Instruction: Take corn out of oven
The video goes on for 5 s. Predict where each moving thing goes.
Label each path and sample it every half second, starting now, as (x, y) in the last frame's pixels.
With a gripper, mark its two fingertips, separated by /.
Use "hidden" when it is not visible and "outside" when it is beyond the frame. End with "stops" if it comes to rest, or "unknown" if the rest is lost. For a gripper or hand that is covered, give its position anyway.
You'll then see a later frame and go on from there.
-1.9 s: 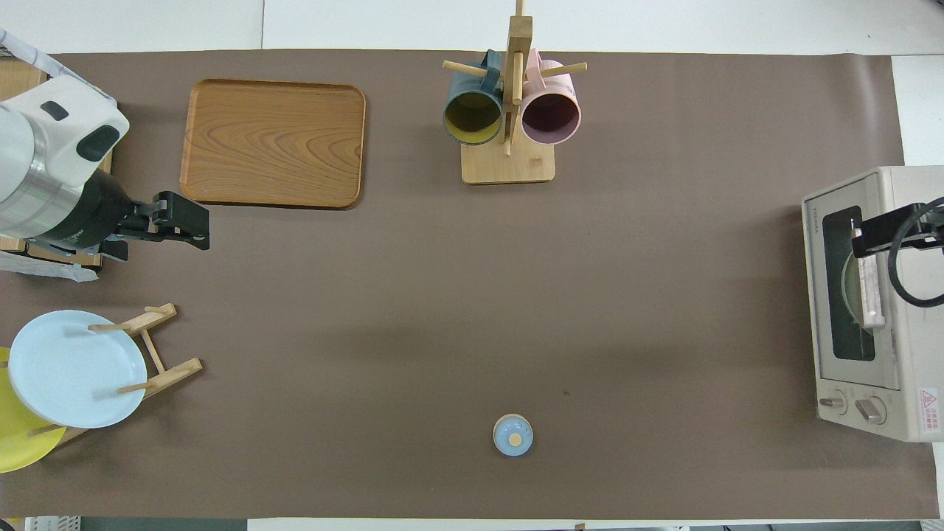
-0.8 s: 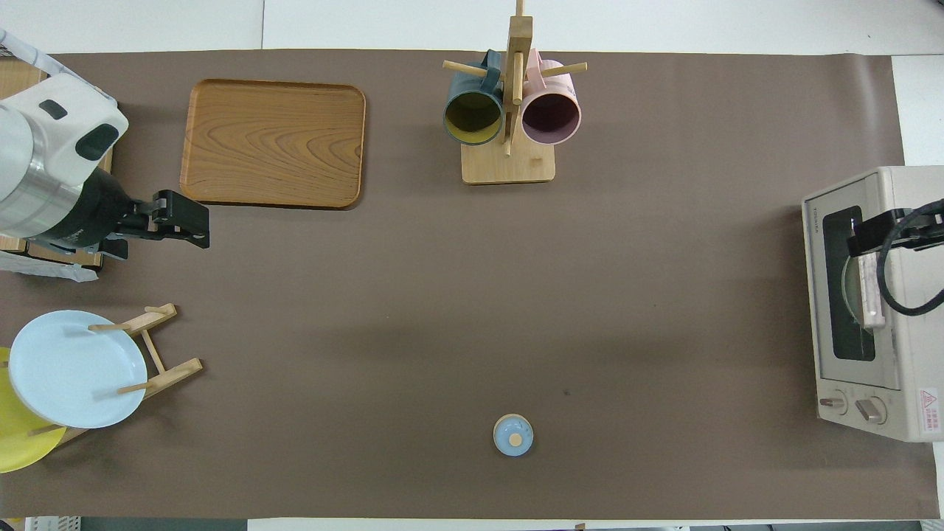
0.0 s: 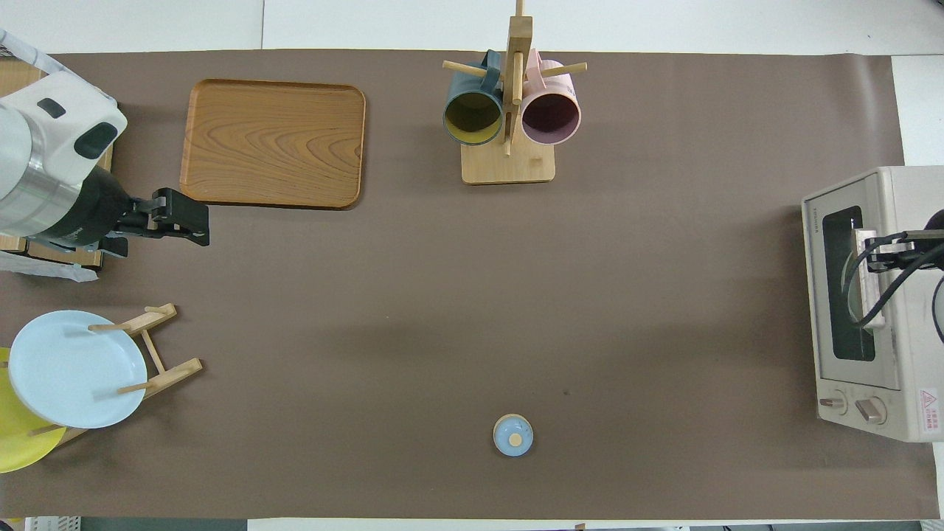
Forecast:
toaster oven door: (851, 279) (851, 279) (851, 279) (851, 279) (851, 279) (845, 280) (831, 281) (797, 283) (779, 285) (772, 286) (765, 289)
robot's right gripper: (876, 262)/(875, 262) (871, 269)/(870, 269) (873, 275)/(873, 275) (875, 279)/(874, 279) (868, 279)/(868, 279) (866, 278)/(865, 277) (824, 278)/(823, 278) (759, 272)/(759, 272) (731, 266)/(730, 266) (720, 267)/(719, 267) (704, 266)/(703, 266)

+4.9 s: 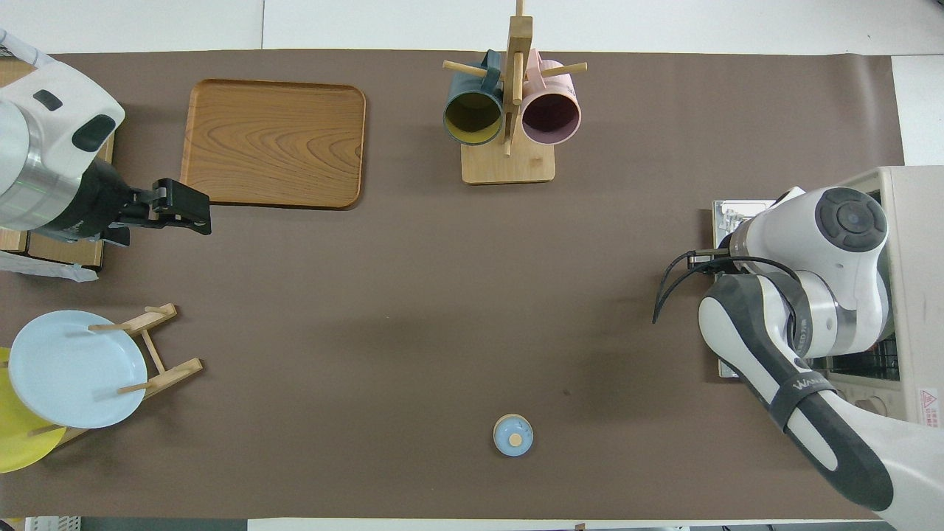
light green plate: (889, 291) (889, 291) hidden hidden hidden hidden hidden hidden (518, 311) (507, 318) (496, 327)
yellow corn cob: hidden (870, 298) hidden hidden hidden hidden hidden hidden (525, 314) (518, 322) (508, 331)
robot's left gripper: (198, 221)/(122, 232) (198, 220)/(122, 231) (198, 219)/(122, 231) (199, 211)/(123, 223) (201, 211)/(125, 223) (208, 213)/(131, 224) (213, 214)/(137, 224) stops
robot's right gripper: (706, 267)/(706, 267) (699, 257)/(699, 257) (751, 260)/(734, 260) (783, 274)/(762, 274) (793, 283)/(775, 283) (787, 287)/(784, 287) (771, 283)/(769, 283) (661, 277)/(660, 277) (499, 284)/(498, 284) (451, 307)/(450, 306) (448, 314)/(438, 311)

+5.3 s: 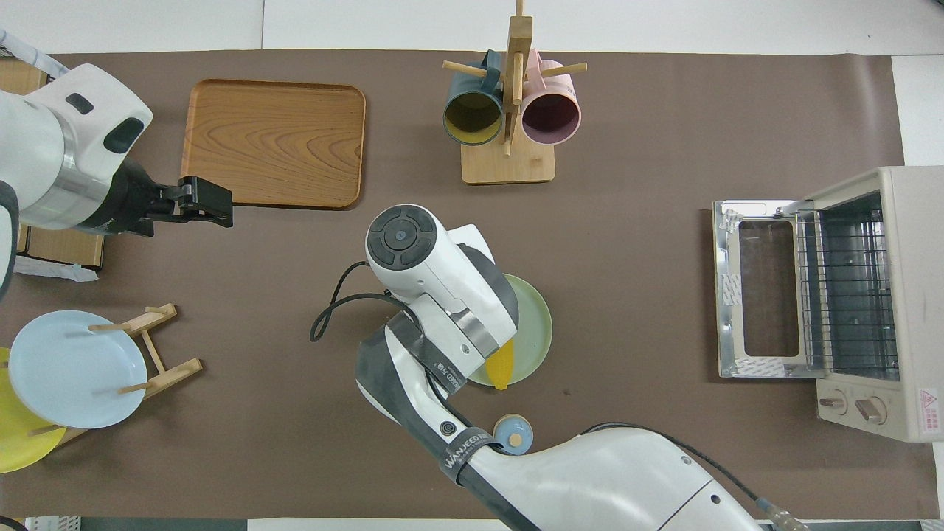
toaster oven door: (765, 289) (765, 289) (765, 289) (765, 289) (765, 289) (765, 289) (765, 289) (765, 289) (776, 286) (809, 282) (837, 280)
yellow corn cob: (503, 333) hidden (503, 333) (506, 333) (505, 333) (504, 334) (500, 335) (489, 322) (343, 220) (283, 173) (278, 147)
robot's left gripper: (220, 213)/(146, 223) (229, 213)/(155, 223) (339, 241)/(270, 242) (484, 274)/(423, 270) (524, 297)/(468, 293) (521, 302)/(468, 299) (516, 306)/(467, 303) (502, 294)/(473, 294) (356, 174)/(322, 179) (289, 128)/(257, 133) (285, 113)/(256, 119)
robot's right gripper: (448, 305)/(430, 299) (526, 273)/(509, 270) (632, 278)/(632, 278) (685, 275)/(685, 275) (689, 282)/(688, 282) (701, 284)/(701, 284) (710, 281)/(709, 281) (712, 281)/(711, 281) (754, 277)/(753, 277) (812, 274)/(812, 274) (847, 277)/(846, 277)

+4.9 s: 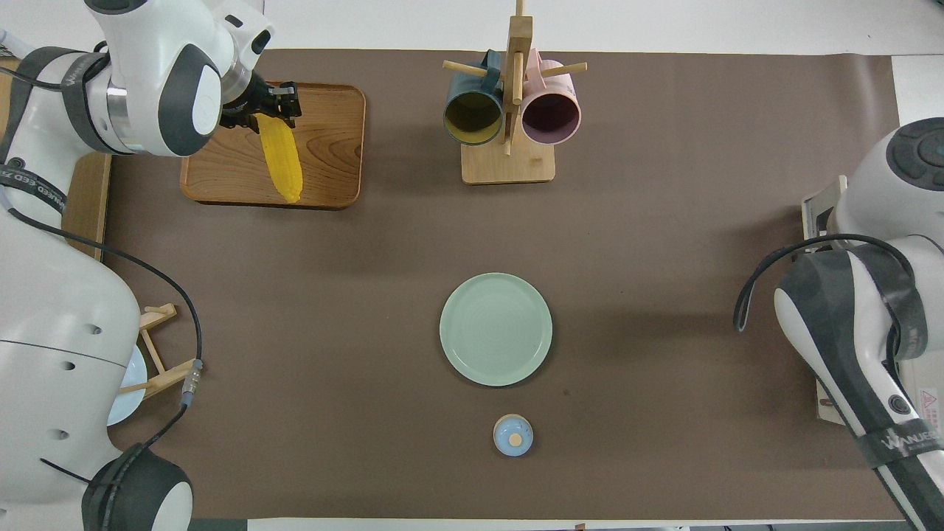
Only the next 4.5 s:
toaster oven door: (830, 280) (851, 279) stops
robot's left gripper: (287, 116)/(257, 122) (282, 100)/(253, 107) (287, 111)/(259, 117) (290, 115)/(262, 121) (290, 113)/(260, 120) (285, 103)/(231, 114) (229, 126)/(163, 140) (175, 193)/(94, 209) (162, 274)/(75, 290) (176, 271)/(94, 287)
robot's right gripper: (838, 275)/(837, 275) (875, 284)/(874, 284) (877, 280)/(876, 280) (859, 253)/(849, 253) (897, 247)/(824, 246) (902, 247)/(822, 245) (904, 249)/(822, 249) (915, 253)/(832, 252) (923, 258)/(841, 254) (923, 258)/(841, 254)

